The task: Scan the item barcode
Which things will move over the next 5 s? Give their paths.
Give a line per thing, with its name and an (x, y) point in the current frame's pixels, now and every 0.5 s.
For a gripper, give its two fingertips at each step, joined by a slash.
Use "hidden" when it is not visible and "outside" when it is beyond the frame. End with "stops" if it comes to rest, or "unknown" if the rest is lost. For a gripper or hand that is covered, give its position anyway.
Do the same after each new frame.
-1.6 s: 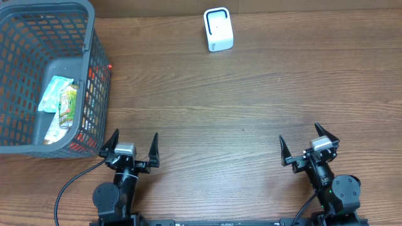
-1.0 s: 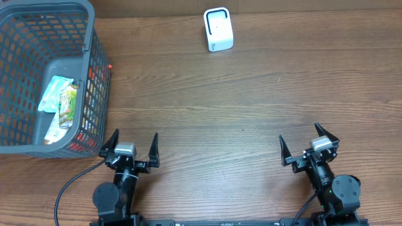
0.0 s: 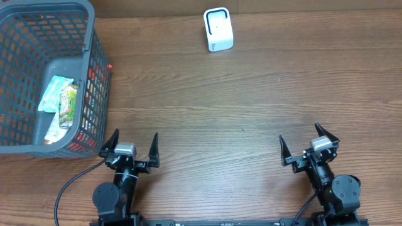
robot's left gripper: (120, 131)/(153, 134) (120, 131)/(153, 134) (119, 131)/(153, 134) (150, 133)/(176, 146) (147, 132)/(179, 164) (123, 80)/(164, 113) outside/(49, 9) (3, 75)/(42, 57) (21, 105)/(56, 89) (34, 111)/(67, 95) (56, 108)/(87, 97)

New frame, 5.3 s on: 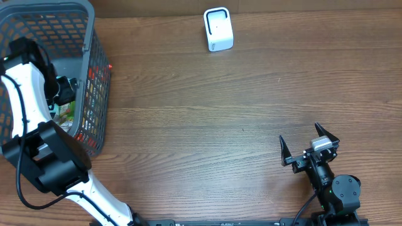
green snack packet: (68, 105) (68, 105) (66, 104) (65, 102) (49, 79) (48, 46) (103, 28) (236, 98) (248, 107) stops
robot's left gripper: (49, 111)/(80, 100) (56, 118)/(86, 110) (60, 115)/(74, 110) (60, 110)/(61, 110) (51, 99)/(51, 99) (41, 53)/(41, 53) (109, 19)/(110, 18) (209, 65)/(212, 65) (210, 80)/(217, 81) (106, 36)/(144, 29) outside/(19, 57)

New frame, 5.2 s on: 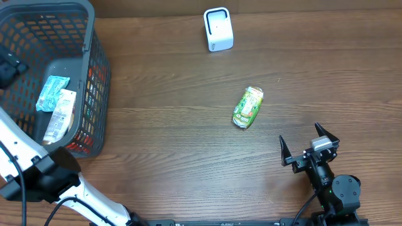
green snack packet: (248, 107) (248, 107) (248, 107) (248, 107) (248, 107) (248, 107) (248, 107) (248, 107) (249, 107) (256, 107) (260, 108)
orange spaghetti pack: (90, 107) (90, 107) (90, 107) (87, 106) (71, 88) (49, 34) (126, 24) (202, 56) (229, 88) (239, 95) (242, 99)
robot's left gripper: outside/(27, 71) (61, 98)/(90, 88) (74, 115)/(99, 109) (87, 113)/(91, 112) (68, 89)/(73, 87) (32, 29)/(37, 26) (134, 16)/(137, 13) (209, 64)/(214, 64) (227, 96)/(231, 96) (240, 100)/(244, 99) (229, 83)/(257, 76)

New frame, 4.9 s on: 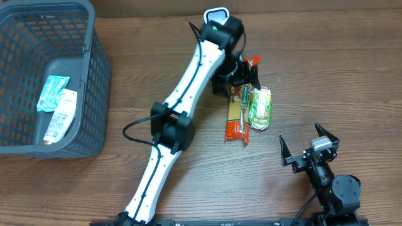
robot's left gripper: (231, 95)/(257, 88) (224, 57)/(254, 51) (193, 41)/(233, 46) (51, 66)/(99, 53) outside/(38, 82) (24, 95)/(57, 86) (50, 120)/(82, 112) (46, 117)/(78, 111) (58, 132)/(84, 127) (69, 130)/(89, 125) (80, 126)/(92, 122)

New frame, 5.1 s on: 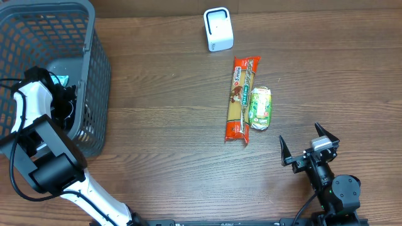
white tube with gold cap: hidden (59, 70) (77, 43) (120, 21) (199, 63) (220, 83) (225, 97) (221, 99) (215, 100) stops
robot's left gripper: (82, 125)/(90, 123) (74, 102)/(75, 101) (55, 29)/(56, 28) (144, 11)/(144, 11) (208, 73)/(208, 73) (219, 93)/(219, 93) (222, 102)/(231, 103) (213, 97)/(233, 99) (169, 38)/(202, 35) (64, 34)/(101, 19) (13, 75)/(46, 56)

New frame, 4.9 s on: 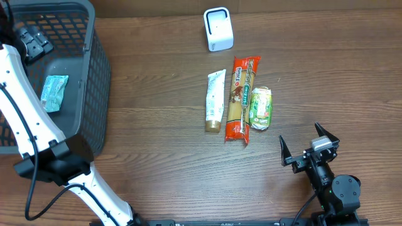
teal packet: (53, 94) (53, 94) hidden (53, 94) (58, 91) (60, 90) (63, 71) (105, 39) (164, 63) (194, 100) (195, 108)
robot's left gripper: (10, 72)/(43, 51) (34, 86)/(67, 78) (44, 87)/(72, 88) (44, 94)/(69, 93) (50, 95)/(68, 93) (59, 94)/(59, 94) (37, 60)/(37, 60) (59, 23)/(59, 23) (190, 80)/(190, 80) (193, 104)/(193, 104) (180, 106)/(206, 103)

